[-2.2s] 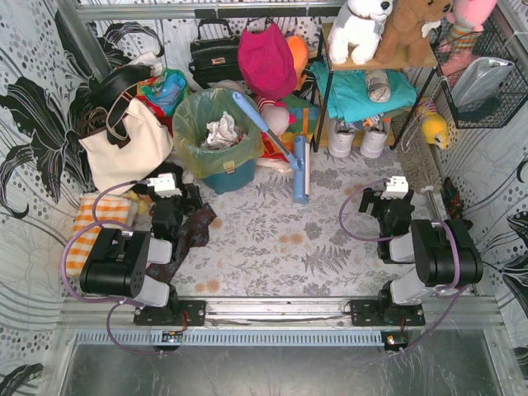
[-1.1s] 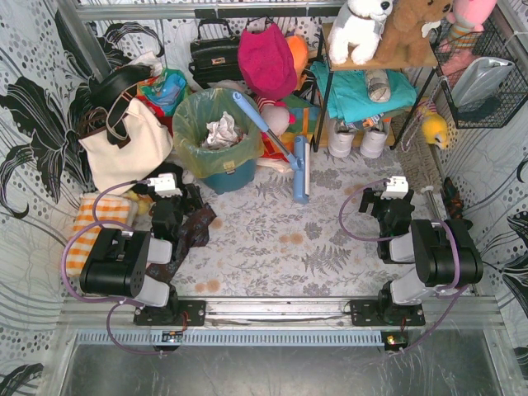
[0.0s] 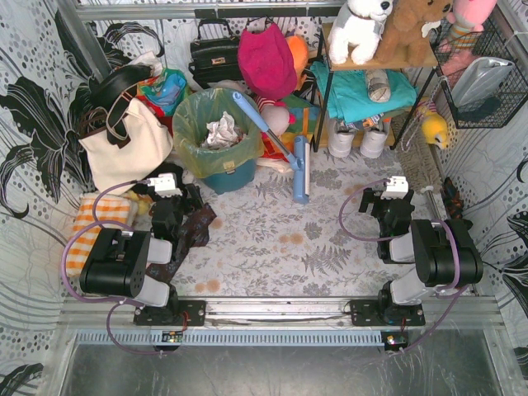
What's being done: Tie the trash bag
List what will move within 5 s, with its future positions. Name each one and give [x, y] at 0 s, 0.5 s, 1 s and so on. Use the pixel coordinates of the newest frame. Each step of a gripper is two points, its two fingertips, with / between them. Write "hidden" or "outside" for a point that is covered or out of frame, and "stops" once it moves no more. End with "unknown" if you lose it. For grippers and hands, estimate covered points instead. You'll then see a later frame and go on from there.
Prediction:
robot's left gripper: [171, 185]/[197, 183] [171, 185]/[197, 183] [171, 181]/[199, 179] [167, 185]/[195, 180] [159, 173]/[188, 164] [163, 179]/[192, 173] [158, 181]/[188, 174] stops
robot's right gripper: [366, 192]/[393, 193] [367, 191]/[394, 193] [369, 186]/[397, 187] [378, 176]/[407, 180] [359, 171]/[388, 167] [332, 174]/[351, 158] [303, 165]/[316, 145] [288, 153]/[297, 134] [281, 153]/[285, 132] [275, 143]/[278, 126] [268, 140]/[270, 128]

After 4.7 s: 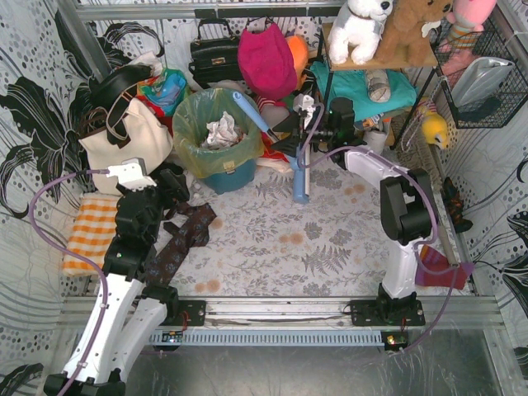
blue sponge mop: [285, 150] [285, 150] [285, 149] [285, 150] [301, 145] [328, 137] [346, 132] [358, 133] [367, 142] [377, 147] [386, 140]
robot's right gripper: [270, 143]/[273, 128] [268, 139]/[269, 129] [268, 136]/[268, 132] [272, 137]/[272, 133] [296, 125]/[299, 122] [329, 118]/[333, 117] [355, 111]/[359, 111] [366, 114]/[370, 115] [378, 129]/[382, 130] [387, 129]/[391, 131] [395, 123]/[399, 125]

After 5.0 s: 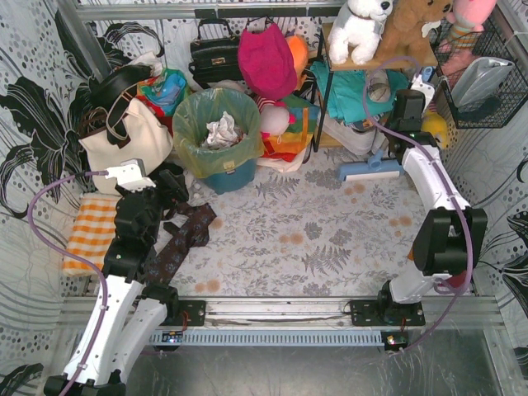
robot's left gripper: [154, 180]/[184, 174] [153, 180]/[183, 174] [153, 180]/[183, 174] [154, 182]/[184, 175] [161, 162]/[189, 149] [165, 144]/[190, 129] [162, 140]/[183, 127] [170, 138]/[181, 131] [171, 138]/[180, 132] [177, 136]/[183, 132] [180, 133]/[180, 133]
robot's right gripper: [395, 123]/[399, 124] [392, 114]/[397, 115] [391, 105]/[408, 110] [402, 90]/[421, 97] [321, 99]/[335, 104] [274, 102]/[284, 105] [258, 110]/[267, 112] [254, 115]/[263, 117] [252, 115]/[258, 117] stops

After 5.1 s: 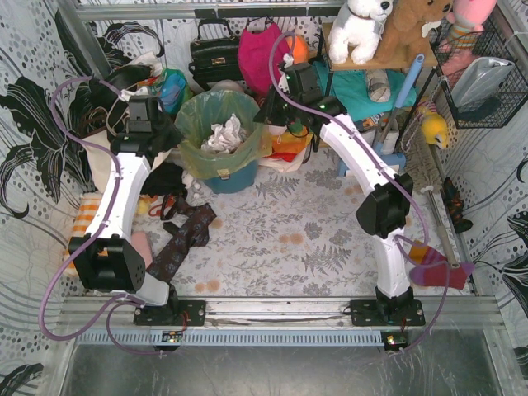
teal trash bin: [223, 141] [236, 157] [265, 193] [279, 217] [287, 225] [288, 224] [286, 219] [281, 219] stops
yellow translucent trash bag: [222, 134] [236, 152] [265, 189] [280, 214] [288, 222] [289, 220] [287, 215] [282, 215] [279, 215] stops
robot's left gripper: [181, 134]/[181, 133] [194, 152]/[194, 152] [222, 185]/[223, 185] [238, 213]/[238, 213] [245, 220]/[245, 220] [242, 215]/[250, 213] [242, 206]/[254, 203] [230, 206]/[244, 203] [212, 202]/[226, 197] [206, 229]/[219, 223] [212, 227]/[225, 222]
robot's right gripper: [256, 117]/[259, 117] [273, 144]/[275, 144] [304, 188]/[306, 189] [320, 213]/[322, 213] [328, 224]/[330, 224] [326, 221]/[331, 222] [322, 211]/[335, 215] [330, 201]/[346, 205] [339, 204]/[355, 209] [336, 229]/[350, 235] [321, 227]/[334, 233]

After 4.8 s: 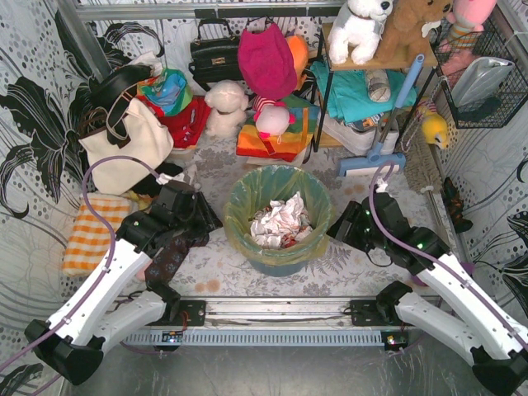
robot's left gripper: [210, 229]/[223, 223] [213, 227]/[225, 222] [213, 227]/[225, 222] [213, 227]/[225, 222] [212, 227]/[225, 222] [215, 237]/[228, 232] [227, 244]/[238, 240] [219, 243]/[230, 238] [224, 241]/[234, 236] [230, 241]/[230, 241] [221, 235]/[225, 233]
robot's right gripper: [328, 232]/[341, 238] [321, 234]/[334, 240] [334, 244]/[338, 245] [329, 235]/[340, 239] [325, 232]/[330, 233] [331, 229]/[331, 229] [314, 219]/[314, 219] [309, 212]/[309, 212] stops

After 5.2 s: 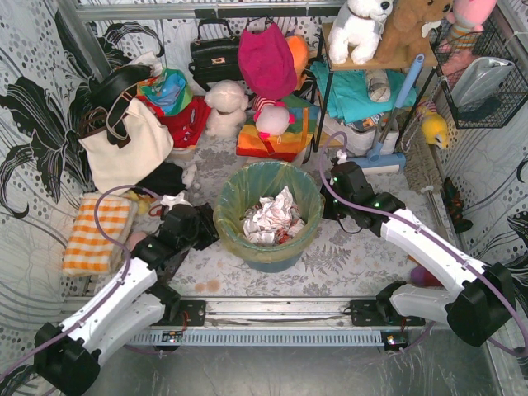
robot's left gripper: [220, 235]/[229, 230] [225, 237]/[235, 232] [228, 240]/[236, 235] [232, 236]/[235, 234] [231, 236]/[231, 236] [221, 233]/[221, 233] [212, 224]/[212, 224] [204, 210]/[204, 210] [212, 204]/[212, 204] [225, 203]/[225, 203] [224, 208]/[224, 208]
robot's right gripper: [310, 210]/[310, 210] [310, 210]/[310, 210] [310, 210]/[310, 210] [310, 209]/[310, 209] [313, 209]/[313, 209] [321, 216]/[321, 216] [327, 214]/[327, 214] [327, 197]/[327, 197] [312, 186]/[312, 186] [320, 176]/[321, 177] [335, 210]/[345, 213]

